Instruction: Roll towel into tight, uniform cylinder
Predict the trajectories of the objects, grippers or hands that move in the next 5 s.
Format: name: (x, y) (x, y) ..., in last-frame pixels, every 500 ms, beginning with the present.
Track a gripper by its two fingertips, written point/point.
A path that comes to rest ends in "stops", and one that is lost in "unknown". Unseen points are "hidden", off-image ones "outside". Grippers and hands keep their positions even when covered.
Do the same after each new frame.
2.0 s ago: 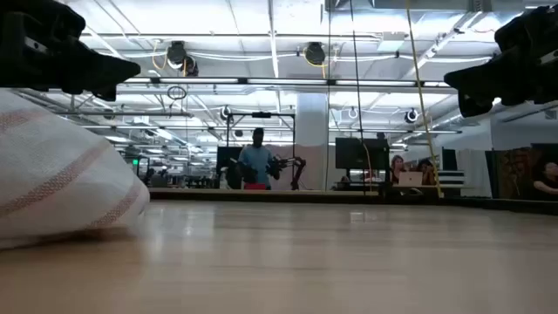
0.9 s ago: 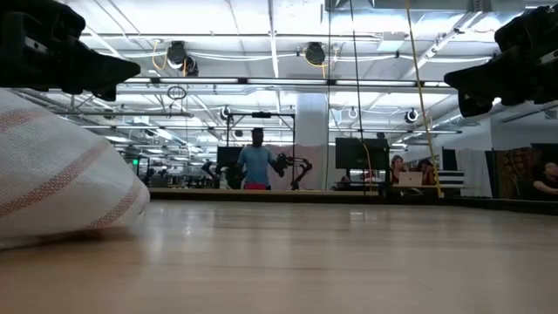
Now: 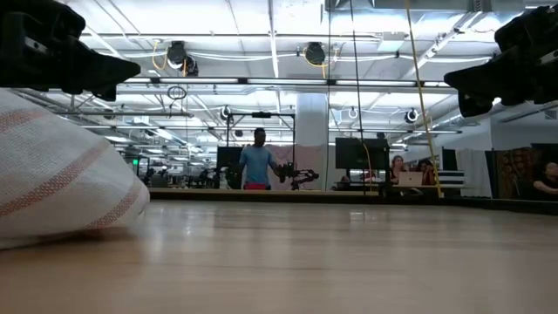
robot's left gripper: (138, 71)/(136, 70) (138, 71)/(136, 70) (138, 71)/(136, 70) (138, 71)/(136, 70) (138, 71)/(136, 70) (139, 71)/(137, 70) (140, 72)/(139, 71) (135, 75)/(133, 73) (107, 101)/(97, 89) (38, 168)/(14, 161) (19, 207)/(17, 207)
robot's right gripper: (444, 79)/(444, 79) (444, 79)/(444, 79) (444, 79)/(444, 79) (444, 77)/(444, 77) (435, 93)/(435, 93) (407, 59)/(407, 59) (325, 43)/(325, 43) (267, 76)/(267, 76) (279, 126)/(279, 126) (286, 136)/(286, 136) (290, 143)/(290, 143)

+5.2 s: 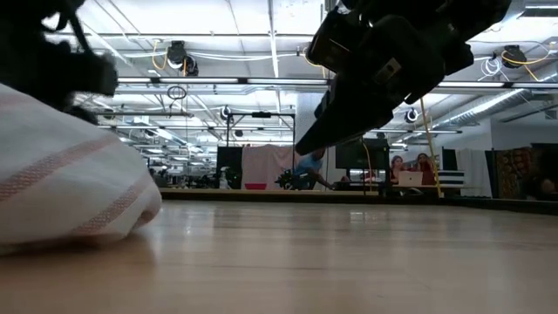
white towel with red stripes: (66, 178) (115, 162) (129, 154) (136, 155) (219, 150) (303, 139) (353, 124) (345, 131) (322, 131) (302, 135) (306, 131)
robot's left gripper: (55, 185)/(54, 185) (175, 69)/(174, 69) (198, 37)/(198, 37) (212, 40)/(212, 40) (218, 45)/(217, 44) (199, 81)/(207, 80) (238, 60)/(245, 54) (330, 34)/(339, 28) (266, 64)/(276, 71) (280, 34)/(284, 26) (323, 79)/(333, 79)
robot's right gripper: (297, 151)/(297, 151) (267, 117)/(267, 117) (245, 76)/(249, 84) (240, 91)/(242, 95) (288, 85)/(289, 85) outside outside outside outside (325, 16)/(325, 16) (321, 5)/(322, 5)

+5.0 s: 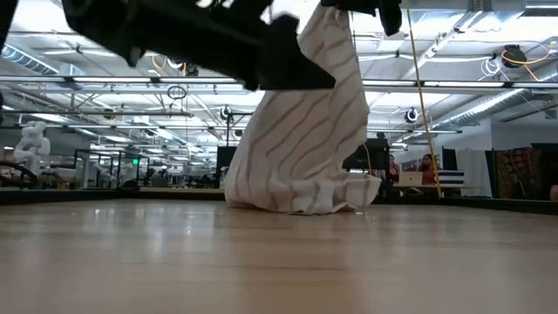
robot's left gripper: (323, 79)/(333, 79) (346, 97)/(378, 99) (350, 100)/(353, 101) (351, 100)/(366, 98) (344, 109)/(365, 105) (355, 110)/(355, 110) (342, 105)/(342, 105) (337, 76)/(337, 76) (332, 123)/(346, 123) (347, 130)/(369, 127) (357, 129)/(359, 129)
robot's right gripper: (321, 5)/(322, 5) (321, 5)/(321, 6) (322, 7)/(322, 7) (322, 9)/(322, 10) (320, 7)/(320, 8) (321, 13)/(321, 13) (323, 21)/(323, 22) (324, 24)/(324, 24) (322, 20)/(322, 20) stops

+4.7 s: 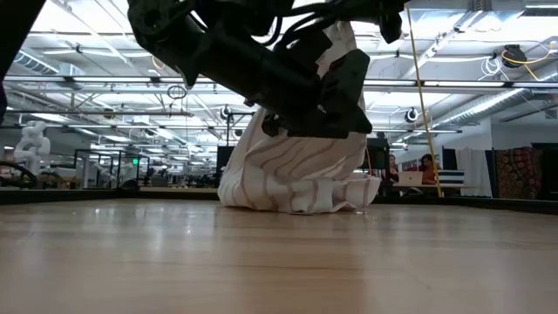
white towel with red stripes: (305, 133) (303, 135) (315, 140) (321, 154) (325, 159) (327, 160) stops
robot's left gripper: (347, 131)/(368, 125) (354, 129)/(355, 129) (335, 96)/(335, 96) (331, 86)/(331, 86) (328, 100)/(328, 100) stops
robot's right gripper: (321, 17)/(321, 17) (323, 23)/(323, 23) (332, 27)/(334, 32) (382, 83)/(384, 90) (423, 113)/(418, 113) (422, 118)/(418, 112) (413, 116)/(411, 107) (423, 137)/(425, 130) (410, 114)/(414, 108) (409, 125)/(412, 115) (403, 140)/(403, 132)

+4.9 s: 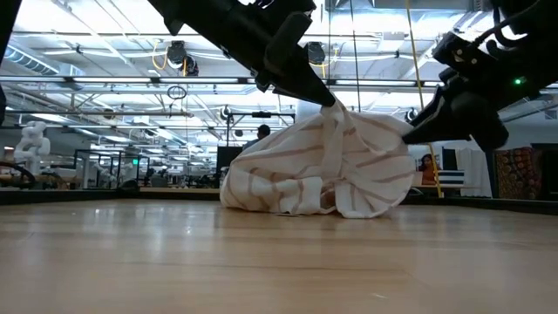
white towel with red stripes: (324, 164) (324, 165) (324, 166) (323, 167) (323, 167) (328, 168) (331, 154) (324, 135) (325, 127) stops
robot's left gripper: (331, 99)/(331, 99) (320, 112)/(320, 112) (317, 110)/(317, 110) (323, 105)/(323, 105) (349, 139)/(351, 138) (306, 130)/(317, 129) (303, 108)/(316, 111) (305, 10)/(318, 1) (328, 15)/(336, 4) (345, 43)/(346, 41) (336, 61)/(336, 60)
robot's right gripper: (404, 140)/(404, 131) (404, 141)/(402, 125) (405, 151)/(402, 139) (395, 128)/(395, 128) (394, 119)/(394, 119) (395, 119)/(395, 119) (372, 76)/(372, 76) (353, 32)/(353, 32) (355, 20)/(355, 20) (353, 18)/(354, 18) (393, 73)/(392, 76)

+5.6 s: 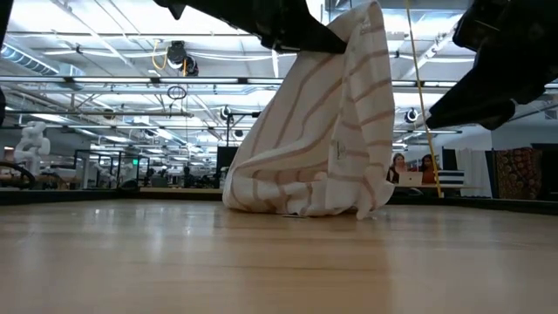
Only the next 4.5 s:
white towel with red stripes: (320, 128) (318, 131) (317, 134) (316, 136) (314, 142) (323, 140) (321, 137) stops
robot's left gripper: (342, 44)/(342, 44) (345, 39)/(345, 39) (343, 40)/(344, 40) (334, 50)/(334, 50) (334, 61)/(334, 61) (337, 58)/(337, 58) (337, 56)/(338, 56) (339, 51)/(340, 50) stops
robot's right gripper: (430, 114)/(427, 124) (416, 137)/(412, 142) (381, 145)/(388, 151) (380, 146)/(381, 146) (376, 128)/(376, 129) (394, 129)/(394, 131) (408, 102)/(408, 110) (379, 22)/(384, 37) (358, 14)/(363, 22) (352, 38)/(354, 39)

